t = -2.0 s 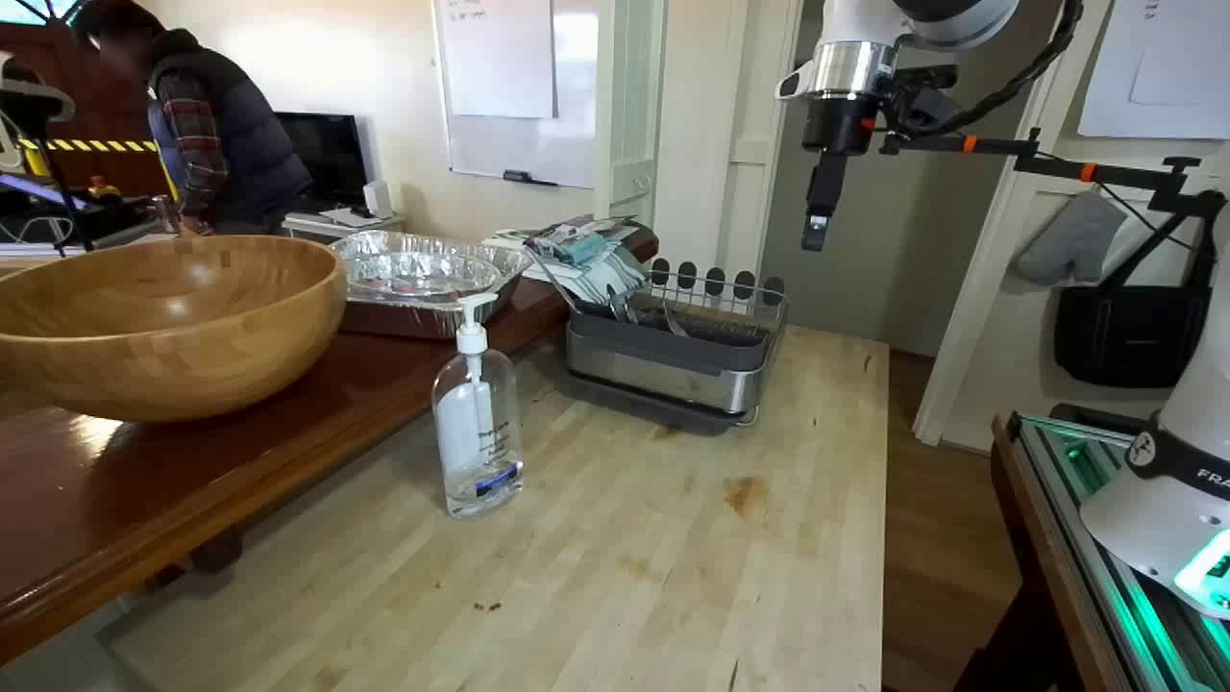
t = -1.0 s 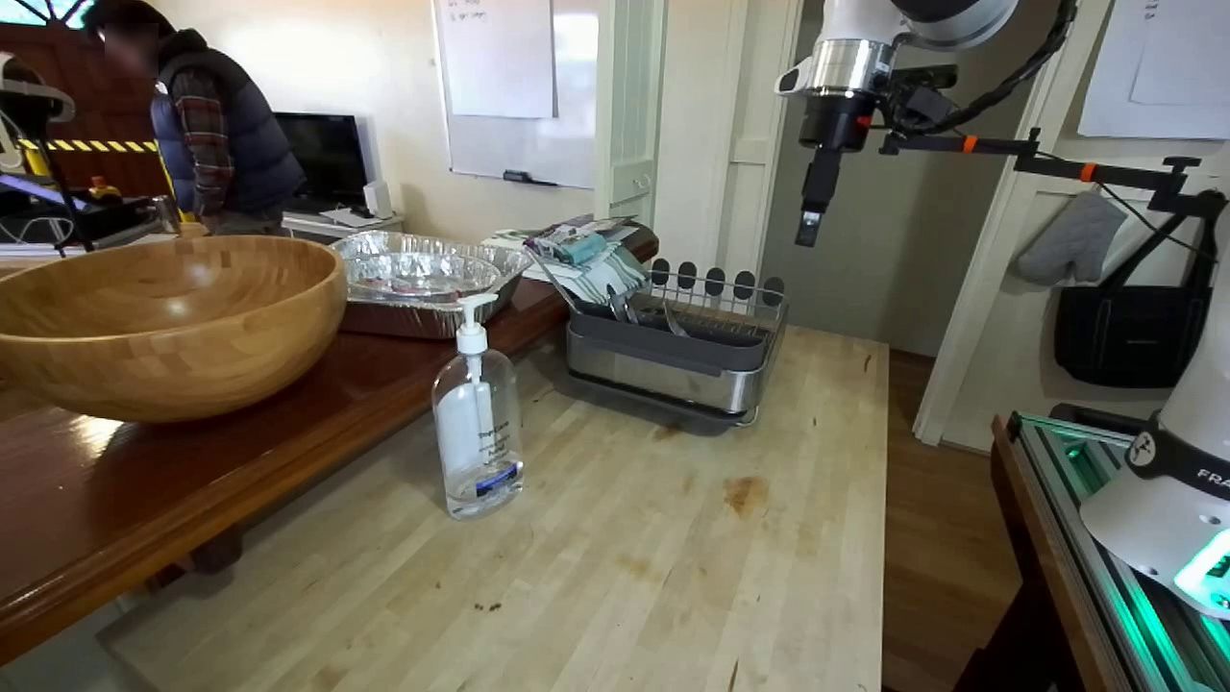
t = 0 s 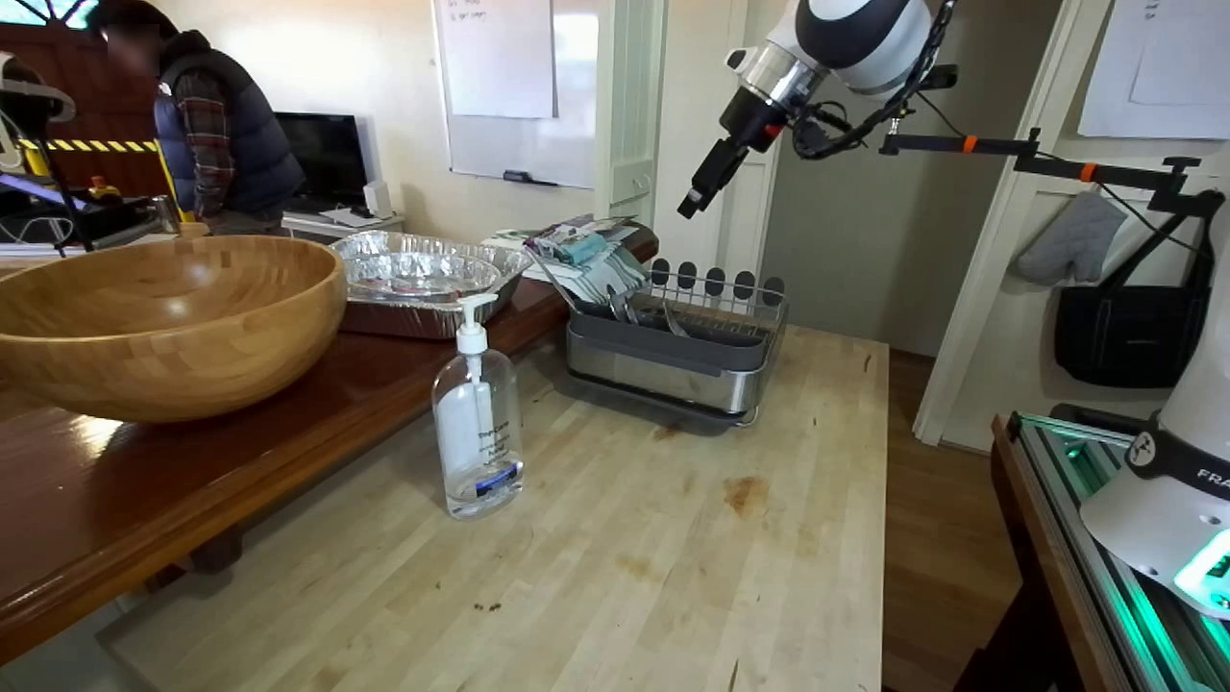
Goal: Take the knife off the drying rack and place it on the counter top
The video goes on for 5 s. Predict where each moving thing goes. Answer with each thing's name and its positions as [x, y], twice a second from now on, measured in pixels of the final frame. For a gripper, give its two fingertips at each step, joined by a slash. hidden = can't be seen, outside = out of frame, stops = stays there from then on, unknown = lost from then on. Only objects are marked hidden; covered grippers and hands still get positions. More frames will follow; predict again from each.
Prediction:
silver table knife: [578, 309] [578, 309] [578, 309] [578, 309] [578, 309] [578, 309] [578, 309] [578, 309] [579, 309] [580, 308] [580, 271]
gripper: [696, 209]/[684, 217] [662, 217]/[650, 227] [661, 220]/[651, 231] [642, 224]/[631, 235] [618, 237]/[604, 247] [597, 254]/[580, 266] [574, 268]/[554, 282] [553, 280]/[540, 290] [546, 283]/[540, 287] [546, 271]/[539, 275] [540, 231]/[534, 236]

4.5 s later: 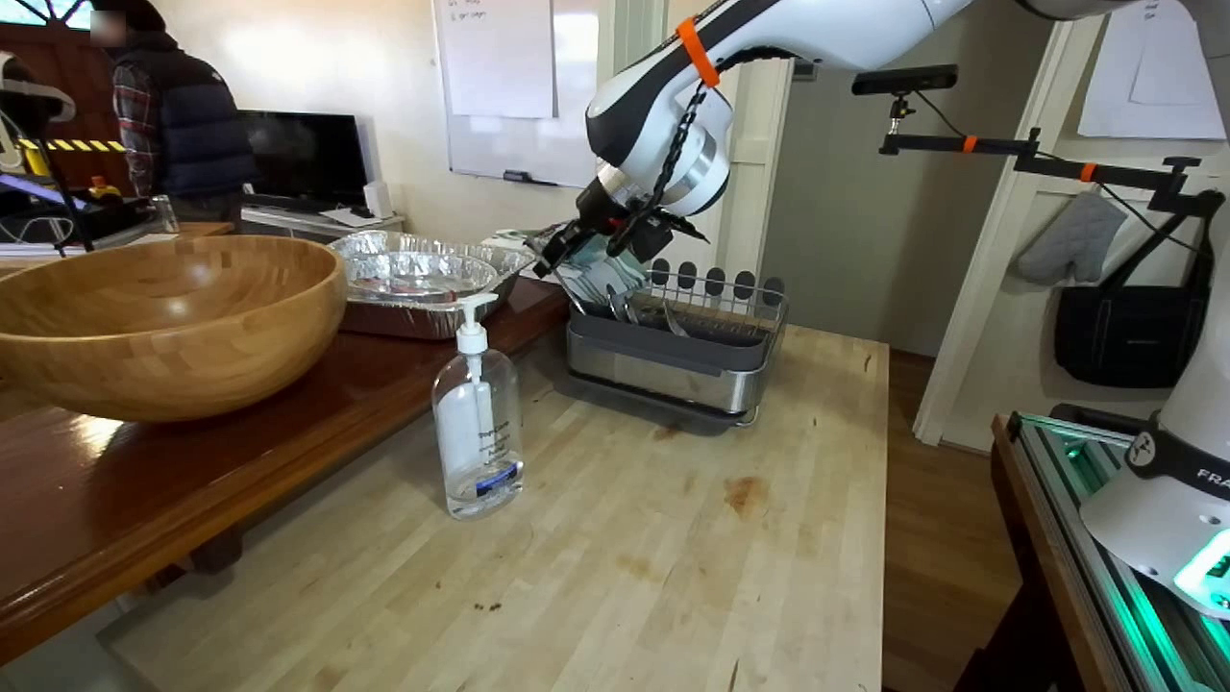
silver table knife: [580, 308] [580, 268] [580, 228] [592, 212] [625, 243] [651, 263] [647, 227] [661, 232] [686, 259] [693, 322] [695, 377]
gripper: [545, 269]/[539, 273] [540, 228]/[534, 233] [543, 187]/[537, 192] [549, 156]/[545, 163] [575, 193]/[574, 201] [602, 226]/[604, 236] [604, 197]/[608, 209] [618, 211]/[625, 220] [639, 248]/[651, 257] [645, 313]/[659, 322] [649, 381]/[663, 391]

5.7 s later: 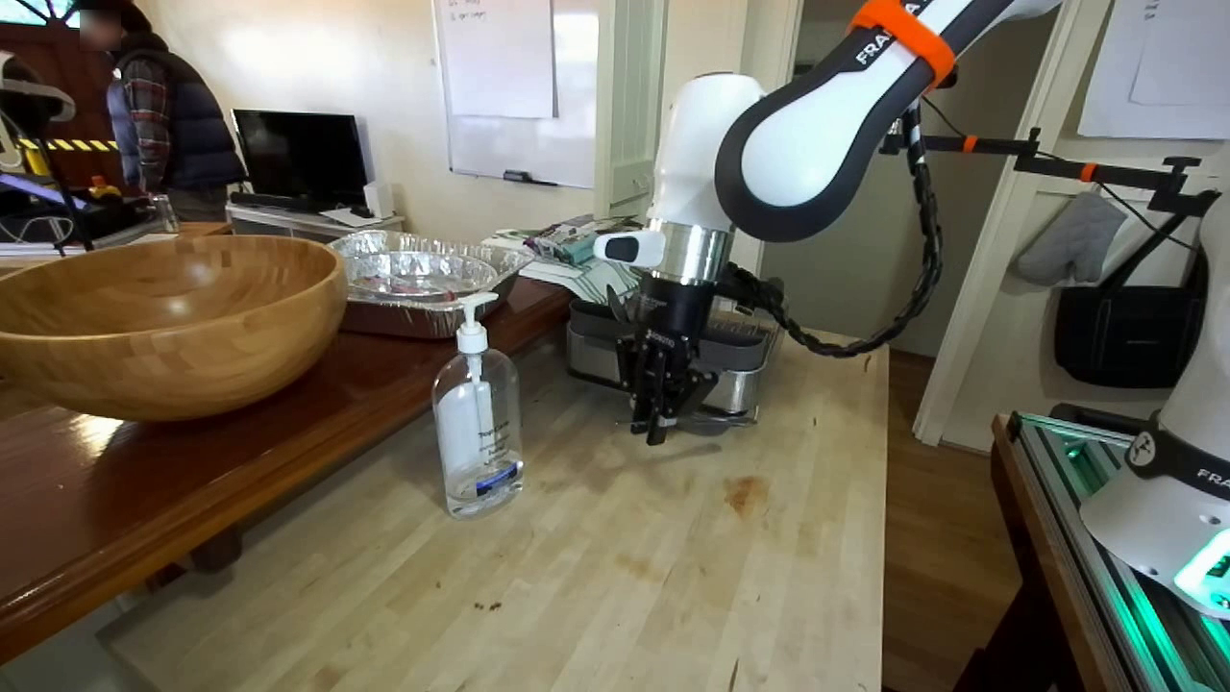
silver table knife: [686, 419] [672, 448] [659, 471] [648, 479] [645, 478] [647, 477] [643, 481] [636, 487] stops
gripper: [640, 432]/[655, 442] [631, 463]/[645, 473] [618, 487]/[632, 497] [604, 491]/[617, 501] [603, 491]/[617, 502] [608, 495]/[622, 506] [616, 501]/[621, 504] [601, 488]/[632, 510] [575, 459]/[626, 499] [562, 418]/[607, 461] [560, 353]/[591, 397]

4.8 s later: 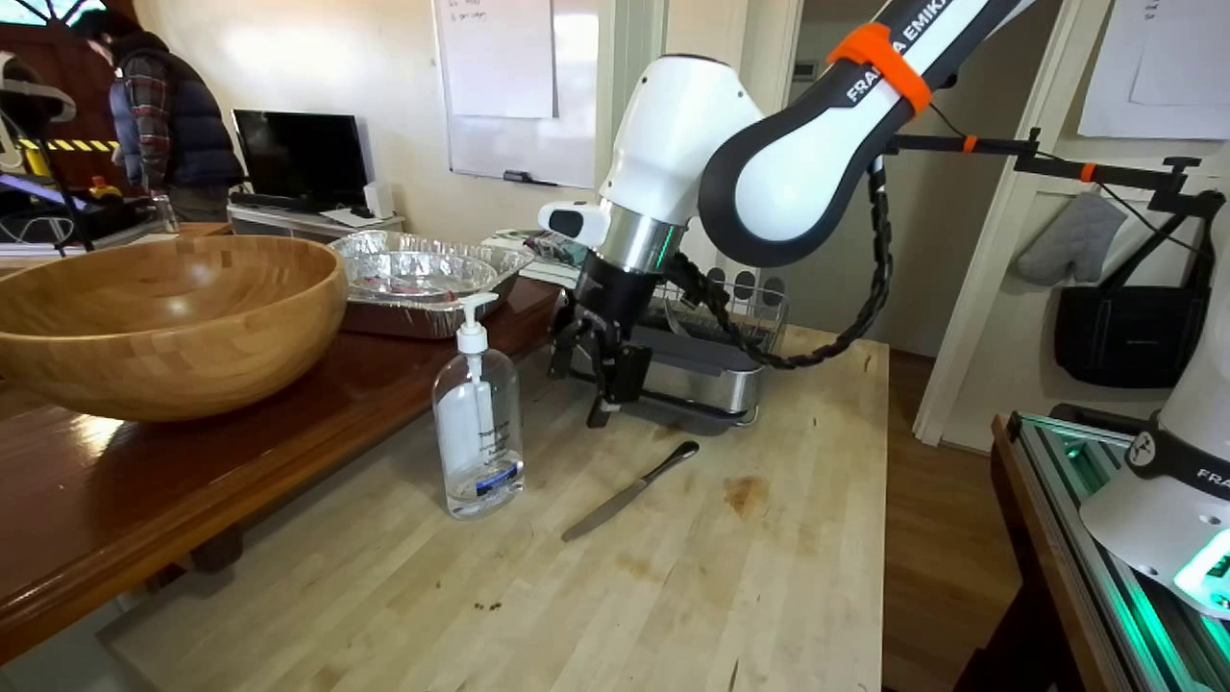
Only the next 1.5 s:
gripper: [556, 378]/[594, 422] [573, 323]/[591, 362] [610, 263]/[600, 286] [638, 243]/[616, 255]

